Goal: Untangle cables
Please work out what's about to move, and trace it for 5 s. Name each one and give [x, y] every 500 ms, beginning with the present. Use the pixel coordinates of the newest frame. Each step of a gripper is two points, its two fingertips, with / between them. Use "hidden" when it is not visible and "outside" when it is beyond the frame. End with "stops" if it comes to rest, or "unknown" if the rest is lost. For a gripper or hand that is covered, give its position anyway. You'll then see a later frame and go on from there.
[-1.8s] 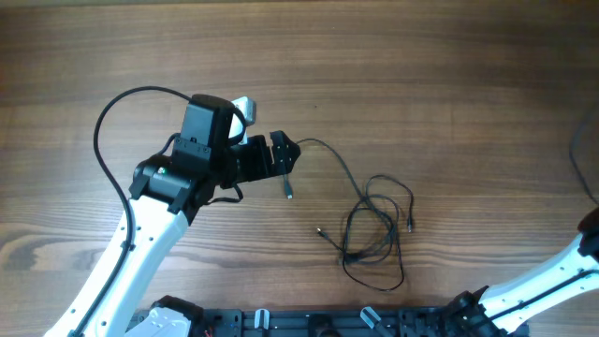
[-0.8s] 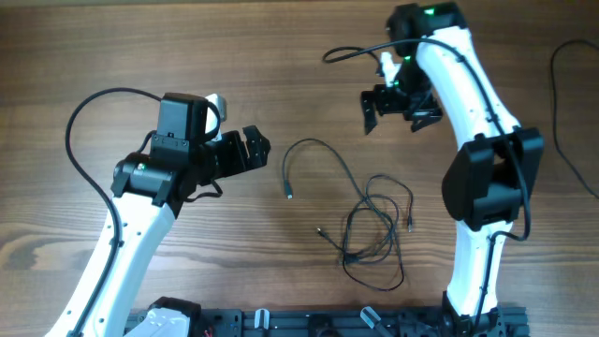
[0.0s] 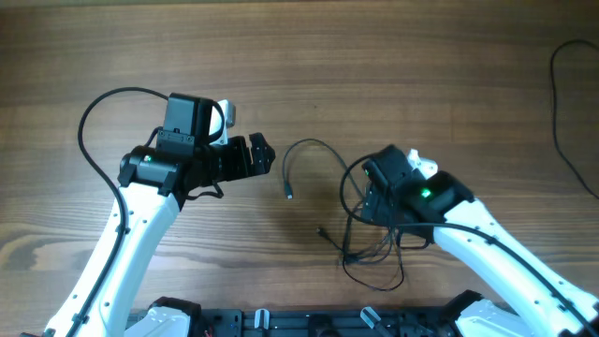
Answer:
thick black USB cable: [358, 206] [358, 206] [325, 103] [310, 78] [286, 74] [419, 80] [480, 119] [494, 168] [400, 115] [341, 70] [404, 73]
thin black cable: [375, 236] [373, 236] [328, 107] [312, 94] [289, 98] [319, 129] [367, 153] [451, 177] [387, 133] [329, 97] [373, 99]
robot's left gripper: [232, 164]/[273, 155] [231, 165]/[273, 156] [231, 167]/[273, 158] [256, 154]/[292, 147] [267, 105]/[306, 108] [277, 142]/[311, 141] [261, 159]/[296, 157] [226, 166]/[258, 152] [313, 157]/[339, 167] [330, 143]/[360, 161] [300, 139]/[336, 147]
robot's right gripper: [376, 205]/[421, 220] [385, 211]/[400, 217] [356, 93]/[357, 93] [358, 28]/[358, 28] [296, 46]/[296, 46] [484, 54]/[484, 53] outside outside [327, 12]/[328, 12] [390, 15]/[391, 15] outside

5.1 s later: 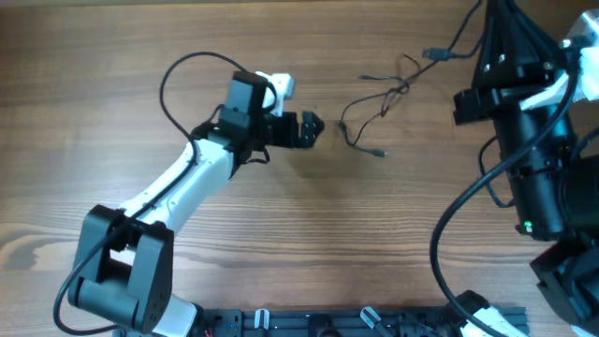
thick black USB cable: [418, 73] [438, 81] [433, 81] [429, 82] [425, 84] [421, 75] [407, 79] [370, 138] [449, 120] [529, 103] [546, 151]
thin black cable: [384, 99] [408, 131] [405, 134] [401, 136] [399, 137] [327, 127] [224, 131] [101, 189] [172, 166] [242, 142] [255, 149]
robot's left gripper: [288, 121]/[324, 125] [359, 116]/[382, 131] [366, 125]/[397, 151] [390, 118]/[420, 147] [399, 128]/[415, 142] [373, 149]/[373, 149] [167, 119]/[167, 119] [43, 191]/[43, 191] [71, 173]/[71, 173] [214, 128]/[214, 128] [244, 137]/[244, 137]
robot's right gripper: [494, 2]/[495, 2] [476, 21]/[477, 21] [459, 21]/[459, 21] [451, 26]/[451, 26] [444, 31]/[445, 31] [484, 23]/[485, 23] [586, 54]/[586, 54] outside outside outside outside

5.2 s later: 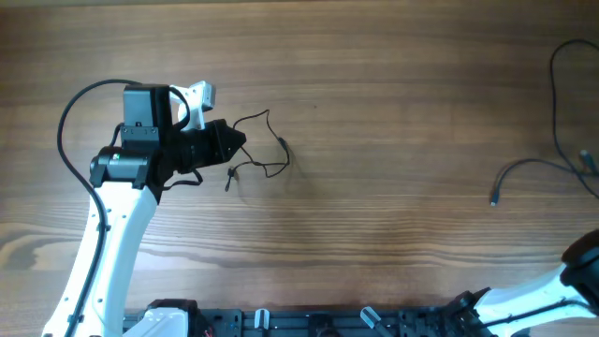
thick black USB cable: [552, 170] [552, 170] [552, 170] hidden hidden hidden hidden [588, 185] stops
thin black cable: [260, 152] [260, 152] [260, 152] [260, 152] [259, 152] [252, 153] [241, 154] [229, 155] [225, 157] stops
robot's left gripper: [244, 138]/[244, 138] [244, 138]/[244, 138] [244, 138]/[244, 138] [244, 138]/[244, 138] [244, 136]/[244, 136] [244, 139]/[244, 139] [249, 125]/[249, 125] [188, 133]/[205, 127] [133, 148]/[144, 140] [117, 175]/[128, 166] [118, 179]/[130, 170]
robot's right gripper: outside [596, 165]/[591, 209] [514, 147]/[530, 171] [508, 171]/[516, 182] outside outside [415, 90]/[448, 91] [305, 158]/[329, 136] [243, 168]/[263, 127] [235, 145]/[258, 145] [238, 152]/[256, 152]

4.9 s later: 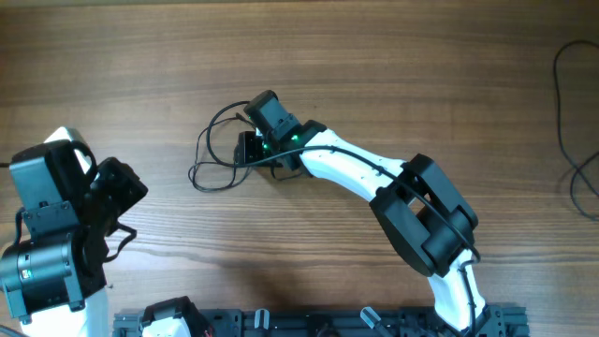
thin black cable: [225, 157] [225, 157] [221, 153] [219, 153] [216, 156] [213, 158] [213, 160] [213, 159] [215, 167] [277, 97] [487, 143]
robot's right gripper: [236, 153]/[255, 153] [235, 151]/[257, 149] [206, 200]/[244, 187] [209, 195]/[223, 154] [205, 191]/[213, 162] [196, 188]/[203, 165] [211, 166]/[220, 147] [206, 186]/[214, 168] [215, 179]/[215, 179] [259, 66]/[260, 66] outside

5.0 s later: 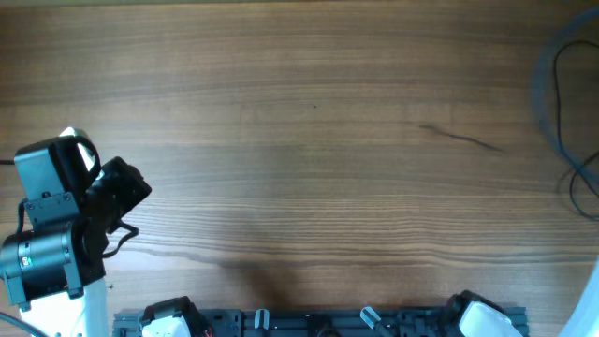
thick black USB cable: [588, 185] [588, 185] [588, 185] [588, 185] hidden hidden [593, 197] hidden hidden [593, 200] [593, 200]
thin black cable: [487, 143] hidden [575, 172] [575, 169] [575, 164] hidden hidden hidden hidden hidden hidden
long black cable: [571, 114] [571, 114] [571, 114] [571, 114] [571, 114] [587, 101] hidden hidden hidden [597, 92] [597, 92]
robot's left gripper: [125, 182]/[137, 172] [127, 186]/[140, 176] [133, 190]/[146, 179] [133, 190]/[147, 179] [137, 187]/[148, 177] [137, 189]/[150, 179] [137, 189]/[150, 179] [136, 193]/[152, 180] [132, 195]/[156, 177] [129, 191]/[155, 174] [128, 191]/[155, 174]
robot's right gripper: outside outside [589, 158]/[590, 204] [538, 119]/[539, 124] [522, 112]/[522, 112] [573, 144]/[573, 145] outside [480, 86]/[497, 96] [518, 46]/[546, 45] [471, 230]/[561, 179] outside/[518, 334]

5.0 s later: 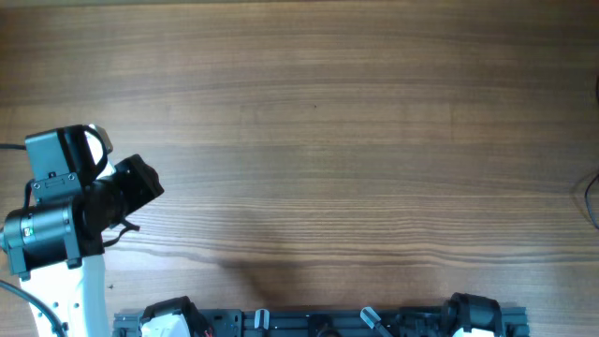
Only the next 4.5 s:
robot's left gripper: [128, 191]/[155, 174] [126, 192]/[158, 173] [117, 182]/[145, 167] [99, 270]/[149, 248] [95, 272]/[147, 248] [90, 274]/[143, 248] stops
robot's right gripper: outside/[518, 334] outside/[479, 294] [420, 239]/[487, 200] [425, 185]/[480, 161] [425, 184]/[477, 167] [425, 184]/[476, 167] [394, 198]/[439, 169] [390, 200]/[434, 170] [390, 200]/[434, 170] [423, 176]/[475, 167]

